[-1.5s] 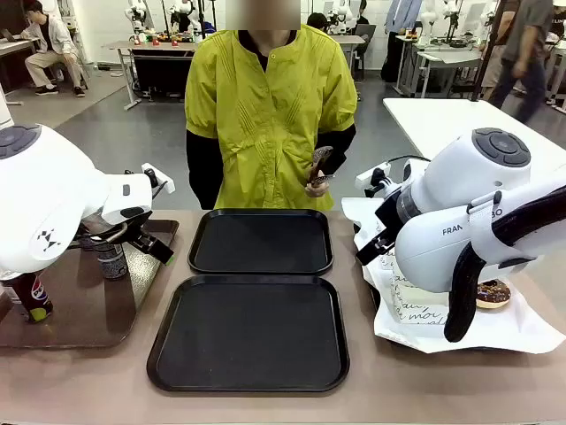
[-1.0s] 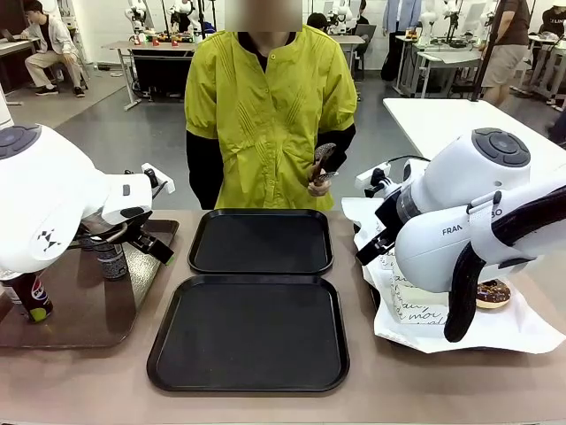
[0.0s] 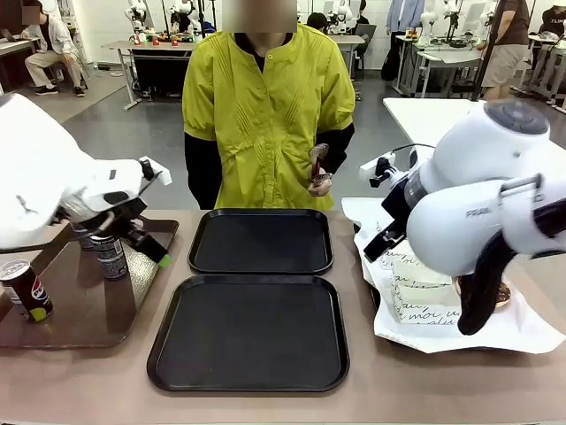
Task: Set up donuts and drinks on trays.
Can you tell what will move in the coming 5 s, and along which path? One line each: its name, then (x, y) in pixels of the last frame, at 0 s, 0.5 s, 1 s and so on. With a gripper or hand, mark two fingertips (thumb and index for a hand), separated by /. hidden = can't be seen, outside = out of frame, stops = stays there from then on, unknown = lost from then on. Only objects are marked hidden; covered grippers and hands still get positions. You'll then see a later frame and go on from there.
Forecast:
red glazed donut: hidden hidden hidden hidden (446, 234) (443, 218) (440, 177) (428, 170) (404, 161) (349, 166) (295, 172)
paper donut holder with script: (402, 238) (402, 238) (402, 238) (402, 238) (402, 238) (402, 238) (401, 237) (400, 234) (383, 206) (338, 199) (292, 192)
metal tongs: (318, 166) (362, 171) (405, 175) (439, 193) (453, 205) (447, 194) (434, 169) (422, 165) (401, 157) (365, 158) (329, 160)
hand on the left: outside outside outside outside outside (227, 206)/(220, 214) (292, 192)/(291, 201) (351, 211)/(351, 221) (366, 194)/(370, 205) (320, 185)/(325, 195) (273, 175)/(279, 185)
hand on the right: (314, 171)/(317, 183) (355, 168)/(362, 181) (396, 166)/(407, 178) (431, 180)/(446, 189) (449, 191)/(465, 196) (441, 184)/(455, 188) (424, 167)/(436, 169) (411, 164)/(422, 167) (393, 156)/(402, 162) (371, 152)/(375, 162) (349, 148)/(349, 162)
robot's left gripper: (165, 265)/(140, 246) (103, 272)/(80, 251) (115, 267)/(94, 253) (38, 198)/(47, 230) outside outside outside outside outside outside outside
robot's right gripper: (401, 238)/(371, 259) (446, 260)/(414, 282) (430, 259)/(399, 274) (452, 240)/(451, 218) (517, 253)/(520, 217) (557, 255)/(553, 218) outside/(562, 222) stops

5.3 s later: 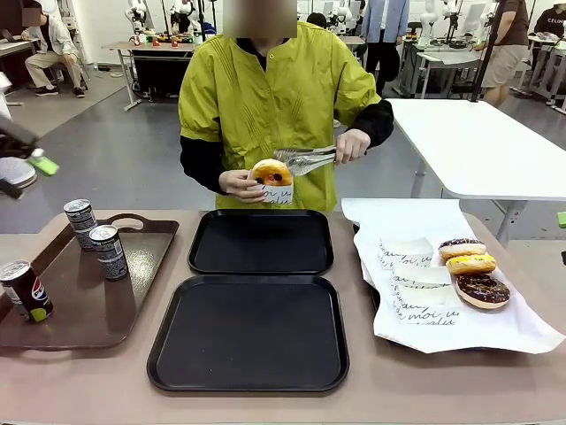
red glazed donut: (271, 177) (287, 229) (292, 237) (297, 243) stops
paper donut holder with script: (270, 190) (288, 240) (294, 247) (298, 253) stops
metal tongs: (312, 158) (384, 129) (386, 128) (381, 129) (354, 137) (351, 143) (390, 165) (430, 187) (478, 216) (472, 221) (466, 211)
black soda can: (109, 252) (109, 252) (109, 252) (109, 252) (109, 252) (109, 252) (109, 252) (109, 252) (109, 252) (105, 255) (124, 234)
hand on the left: (251, 173)/(257, 182) (270, 219)/(278, 234) (276, 226)/(277, 238) (267, 228)/(261, 236) (209, 211)/(201, 217) outside outside outside outside outside outside
hand on the right: (341, 147)/(339, 162) (369, 138)/(376, 151) (368, 138)/(376, 150) (361, 140)/(370, 152) (335, 149)/(343, 161) (334, 151)/(342, 164) (374, 163)/(386, 175) (415, 175)/(431, 185) (467, 197)/(486, 205) (465, 208)/(484, 213) (460, 194)/(476, 200)
robot's left gripper: (58, 176)/(25, 196) (87, 212)/(46, 209) (117, 218)/(75, 215) (113, 217)/(71, 215) (121, 219)/(81, 215) (121, 231)/(80, 226) (121, 246)/(79, 242) (116, 244)/(102, 243) (111, 247)/(108, 247) (118, 248)/(93, 246) (122, 236)/(97, 234)

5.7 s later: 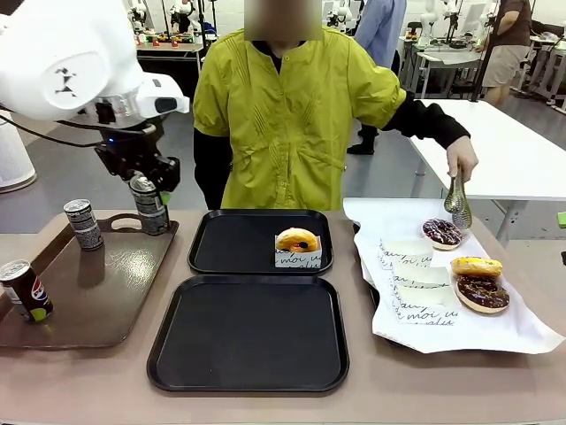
chocolate donut with white stripes: (442, 235) (440, 235) (442, 227) (441, 196) (427, 170) (405, 155) (368, 144) (288, 153) (279, 167) (270, 181) (281, 200)
paper donut holder with script: (406, 255) (406, 255) (406, 255) (406, 255) (396, 243) (370, 212) (337, 185) (282, 181) (275, 188) (268, 195) (279, 210)
metal tongs: (458, 197) (447, 203) (448, 197) (440, 178) (425, 162) (410, 153) (385, 146) (336, 148) (356, 150) (376, 153) (386, 148)
black soda can: (149, 205) (180, 210) (181, 211) (193, 212) (194, 209) (154, 199) (123, 190) (127, 192) (145, 202) (164, 211) (141, 208)
hand on the left: outside outside (233, 205)/(225, 210) (299, 202)/(298, 210) (361, 209)/(361, 220) (346, 196)/(349, 207) (320, 182)/(326, 192) (260, 167)/(269, 181) (254, 175)/(262, 189) (249, 183)/(254, 196) (260, 198)/(265, 213)
hand on the right: (453, 175)/(466, 181) (445, 186)/(460, 185) (444, 182)/(460, 184) (432, 172)/(446, 175) (418, 161)/(430, 165) (405, 154)/(414, 161) (388, 147)/(393, 157) (362, 143)/(361, 158) (365, 150)/(368, 164) (369, 157)/(375, 171) (372, 154)/(380, 167)
robot's left gripper: (167, 202)/(142, 193) (196, 205)/(172, 197) (197, 207)/(173, 199) (203, 209)/(180, 201) (203, 195)/(182, 186) (126, 187)/(102, 181) (136, 184)/(112, 177) (136, 184)/(112, 177) (139, 188)/(116, 182) (183, 208)/(162, 201) (165, 202)/(144, 195)

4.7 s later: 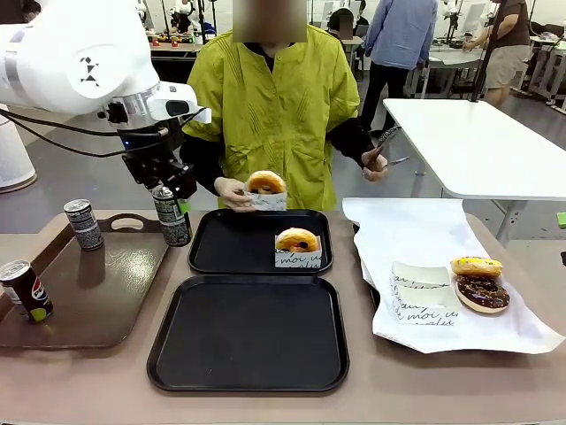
chocolate donut with white stripes: (266, 187) (290, 209) (300, 218) stops
yellow glazed donut: (477, 267) (477, 267) (477, 267) (477, 267) (477, 267) (477, 267) (477, 267) (477, 267) (472, 266) (461, 250) (444, 207)
paper donut holder with script: (265, 198) (289, 217) (298, 225) stops
metal tongs: (384, 154) (388, 144) (377, 143) (361, 148) (359, 157) (395, 178) (457, 203) (492, 224) (502, 233) (490, 221) (456, 189)
black soda can: (172, 215) (120, 203) (101, 201) (139, 212) (201, 229) (215, 236) (218, 239) stops
hand on the left: (247, 186)/(251, 199) (269, 206)/(274, 221) (244, 212)/(242, 223) (210, 210)/(202, 216) outside outside outside outside outside outside outside
hand on the right: (371, 160)/(378, 174) (372, 150)/(382, 163) (359, 151)/(368, 164) (343, 157)/(352, 170) (345, 160)/(354, 174) (380, 169)/(392, 180) (444, 185)/(461, 195) (496, 197)/(515, 214) (516, 201)/(532, 220) (499, 195)/(513, 209) (449, 179)/(463, 186)
robot's left gripper: (186, 211)/(164, 203) (133, 193)/(112, 186) (113, 196)/(92, 189) (143, 208)/(123, 200) (221, 224)/(200, 217) (231, 234)/(211, 227) (235, 235)/(207, 225) (238, 232)/(205, 222) (219, 197)/(181, 188) (155, 184)/(112, 174) (166, 188)/(124, 177)

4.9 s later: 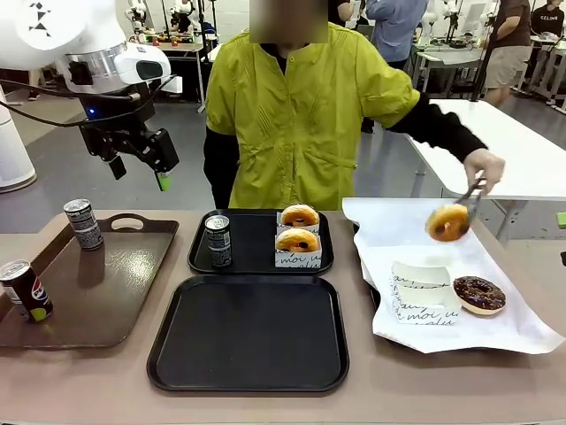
yellow glazed donut: (448, 223) (429, 183) (423, 172) (423, 162) (423, 153) (416, 147) (376, 143) (315, 138) (273, 153) (260, 165) (265, 186)
paper donut holder with script: (421, 281) (421, 281) (421, 281) (421, 281) (421, 281) (376, 214) (325, 181) (279, 182) (262, 183) (263, 179) (269, 204)
metal tongs: (473, 197) (420, 179) (407, 175) (405, 169) (404, 164) (400, 163) (375, 160) (334, 152) (309, 155) (316, 142) (361, 132)
hand on the left: outside (224, 206)/(216, 210) (261, 219)/(255, 226) (322, 241)/(320, 252) (383, 263)/(386, 278) (353, 206)/(358, 218) (306, 173)/(310, 185) (262, 168)/(266, 182) (244, 166)/(249, 182) (243, 162)/(248, 176) (244, 180)/(249, 199)
hand on the right: (471, 185)/(484, 193) (408, 177)/(421, 182) (394, 177)/(405, 182) (391, 171)/(401, 179) (388, 166)/(397, 175) (387, 165)/(396, 175) (371, 161)/(375, 172) (343, 154)/(342, 168) (328, 149)/(323, 164) (335, 141)/(331, 156) (357, 141)/(361, 154)
robot's left gripper: (165, 188)/(124, 177) (151, 186)/(110, 178) (94, 173)/(53, 170) (85, 174)/(43, 173) (88, 178)/(47, 178) (90, 191)/(50, 191) (95, 207)/(56, 208) (93, 216)/(64, 216) stops

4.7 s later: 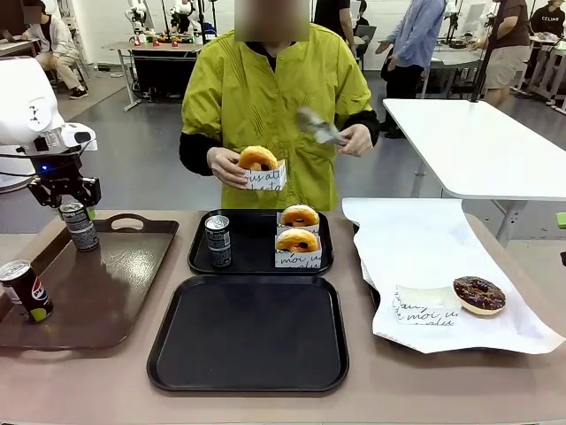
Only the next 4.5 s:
yellow glazed donut: (258, 165) (269, 201) (295, 305) (301, 349) stops
paper donut holder with script: (263, 176) (272, 222) (296, 320) (303, 359) stops
metal tongs: (325, 131) (385, 132) (390, 133) (386, 132) (372, 144) (367, 160) (405, 188) (451, 228) (470, 250) (466, 245)
black soda can: (80, 226) (81, 212) (45, 197) (31, 193) (32, 195) (38, 208) (49, 243) (54, 262) (70, 261) (115, 264)
hand on the left: (241, 158)/(247, 172) (245, 194)/(250, 217) (271, 293)/(272, 320) (280, 324)/(273, 358) (230, 224)/(227, 245) (191, 165)/(194, 176) (190, 168)/(192, 177) (201, 165)/(204, 174) (210, 163)/(214, 173) (229, 162)/(229, 173)
hand on the right: (341, 136)/(340, 151) (367, 143)/(376, 156) (368, 142)/(378, 153) (362, 140)/(373, 150) (348, 147)/(359, 160) (344, 157)/(353, 171) (377, 174)/(391, 186) (423, 204)/(440, 214) (444, 219)/(457, 232) (438, 215)/(449, 228)
robot's left gripper: (91, 218)/(67, 219) (92, 206)/(69, 206) (57, 181)/(32, 179) (40, 186)/(14, 184) (45, 187)/(19, 185) (50, 194)/(25, 191) (57, 242)/(35, 233) (69, 255)/(49, 243) (71, 255)/(50, 245) (135, 259)/(110, 247)

